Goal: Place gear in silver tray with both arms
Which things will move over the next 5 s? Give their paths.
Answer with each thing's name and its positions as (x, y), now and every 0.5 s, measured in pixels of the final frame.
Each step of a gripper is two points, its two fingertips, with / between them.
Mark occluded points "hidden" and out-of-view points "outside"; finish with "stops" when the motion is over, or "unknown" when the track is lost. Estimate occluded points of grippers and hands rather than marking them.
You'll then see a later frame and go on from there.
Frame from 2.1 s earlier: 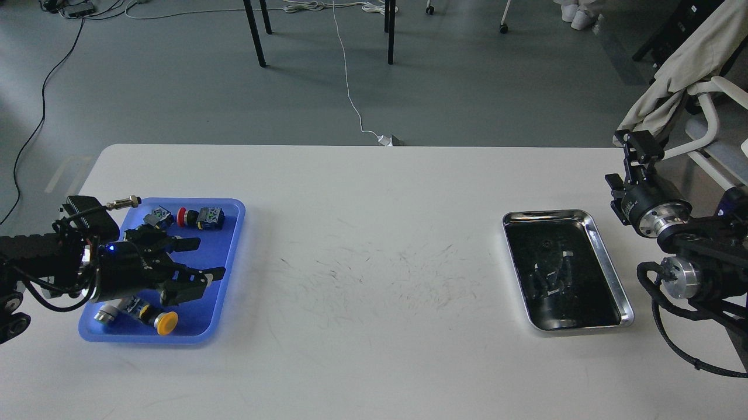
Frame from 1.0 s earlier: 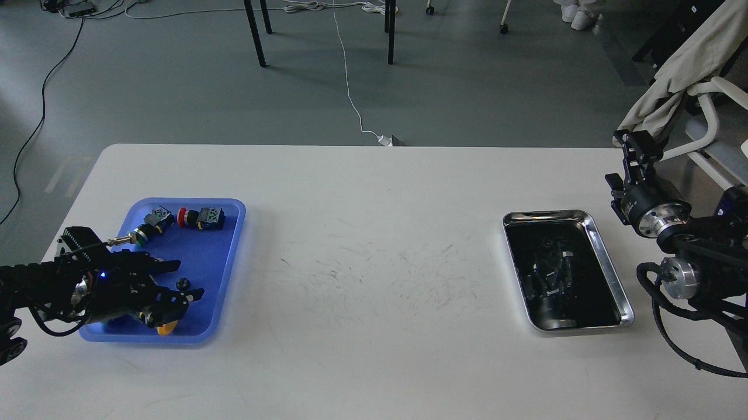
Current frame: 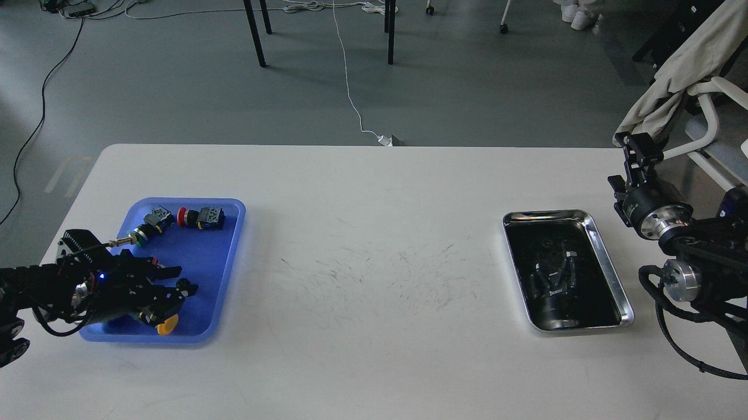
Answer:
small black gear: (183, 284) (185, 284) (186, 285) (185, 277) (210, 242) (321, 235) (425, 270) (466, 265) (445, 247) (437, 258) (436, 269)
robot's left gripper: (195, 289)/(181, 274) (200, 290)/(189, 279) (198, 297)/(191, 289) (187, 290)/(183, 287) (212, 234)/(209, 230) (339, 242)/(337, 237) (433, 274)/(431, 268) (480, 272)/(477, 266) (452, 252)/(447, 246) (447, 263)/(442, 257) (448, 274)/(440, 265)
robot's right gripper: (619, 134)/(611, 173) (618, 141)/(611, 180) (618, 144)/(610, 183) (618, 145)/(610, 183) (617, 146)/(609, 185) (630, 129)/(618, 169) (645, 115)/(627, 156) (652, 116)/(634, 157) (650, 118)/(633, 158) stops

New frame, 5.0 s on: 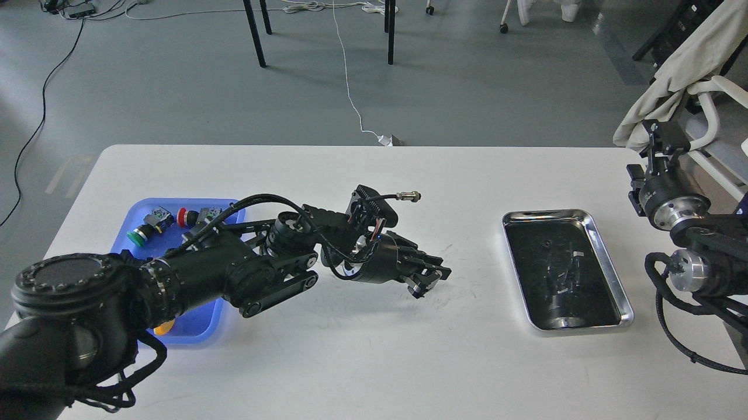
robot's left gripper: (447, 274)/(440, 265) (449, 278)/(439, 268) (462, 261)/(446, 248) (450, 153)/(423, 155) (342, 63)/(321, 91) (265, 51)/(259, 91) (189, 35)/(203, 81) (133, 57)/(162, 101) (117, 62)/(147, 105) (115, 59)/(145, 103) (101, 57)/(133, 101)
robot's right gripper: (648, 120)/(631, 161) (646, 121)/(630, 162) (634, 132)/(623, 172) (611, 127)/(611, 165) (552, 150)/(571, 176) (506, 187)/(539, 187) (464, 211)/(497, 196) (465, 242)/(490, 211) (443, 278)/(457, 240) (450, 284)/(463, 248) (445, 277)/(460, 242)

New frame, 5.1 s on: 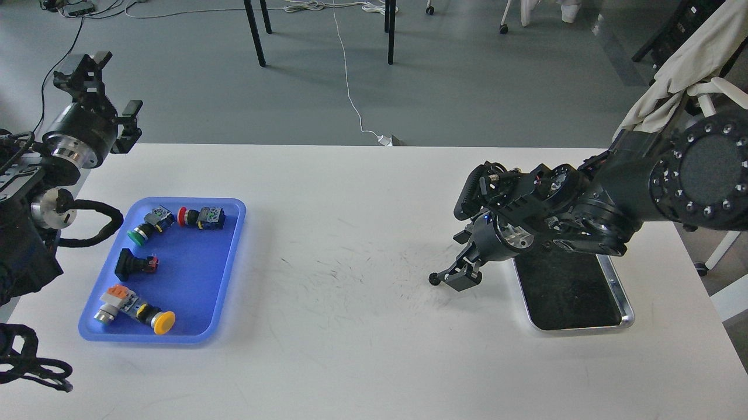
robot's left gripper: (102, 57)/(134, 101) (102, 56)/(134, 100) (102, 56)/(134, 100) (92, 53)/(125, 97) (91, 53)/(124, 98) (86, 54)/(119, 98) (83, 54)/(117, 98) (83, 55)/(117, 99) (82, 55)/(116, 99) (77, 54)/(111, 98) (75, 53)/(110, 97)
robot's right gripper: (445, 279)/(460, 244) (419, 284)/(435, 249) (430, 300)/(445, 264) (435, 290)/(450, 257) (436, 296)/(451, 264) (433, 288)/(446, 259) (434, 289)/(446, 263) (433, 285)/(443, 263) (435, 286)/(444, 266) (438, 282)/(443, 271) (442, 278)/(442, 277)

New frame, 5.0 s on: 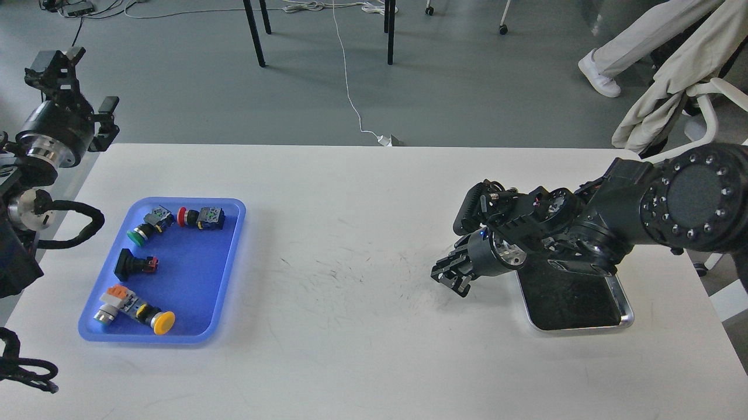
small black gear: (437, 272) (446, 253) (490, 255) (544, 271) (565, 285) (565, 285) hidden (565, 285) stops
robot's left gripper: (75, 53)/(110, 97) (77, 54)/(111, 99) (80, 56)/(114, 100) (87, 57)/(120, 101) (88, 60)/(120, 104) (89, 61)/(121, 104) (88, 61)/(121, 104) (90, 65)/(122, 108) (93, 66)/(124, 109) (108, 84)/(134, 128) (98, 75)/(132, 119)
robot's right gripper: (442, 278)/(442, 277) (450, 255)/(450, 254) (504, 245)/(504, 245) (561, 259)/(562, 258) (567, 290)/(568, 289) (562, 294)/(569, 279) (541, 279)/(563, 247) (498, 186)/(533, 166) (546, 86)/(581, 99) (624, 30)/(634, 70) (636, 18)/(626, 68)

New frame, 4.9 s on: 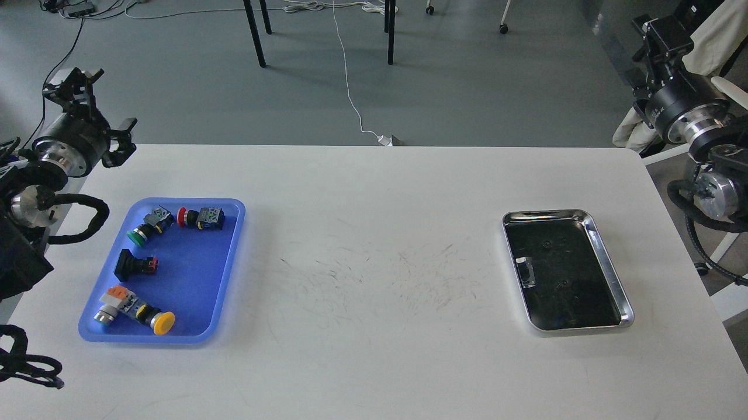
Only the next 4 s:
robot's left gripper: (95, 75)/(129, 119) (174, 59)/(204, 105) (218, 61)/(243, 109) (172, 74)/(202, 119) (184, 94)/(212, 139) (178, 89)/(207, 135) (168, 85)/(201, 129) (172, 88)/(206, 131) (184, 90)/(216, 132)
robot's right gripper: (637, 18)/(628, 67) (630, 23)/(619, 72) (632, 39)/(620, 87) (599, 69)/(578, 117) (559, 79)/(536, 126) (552, 78)/(522, 125) (577, 60)/(535, 101) (570, 68)/(528, 108) (548, 58)/(507, 99)

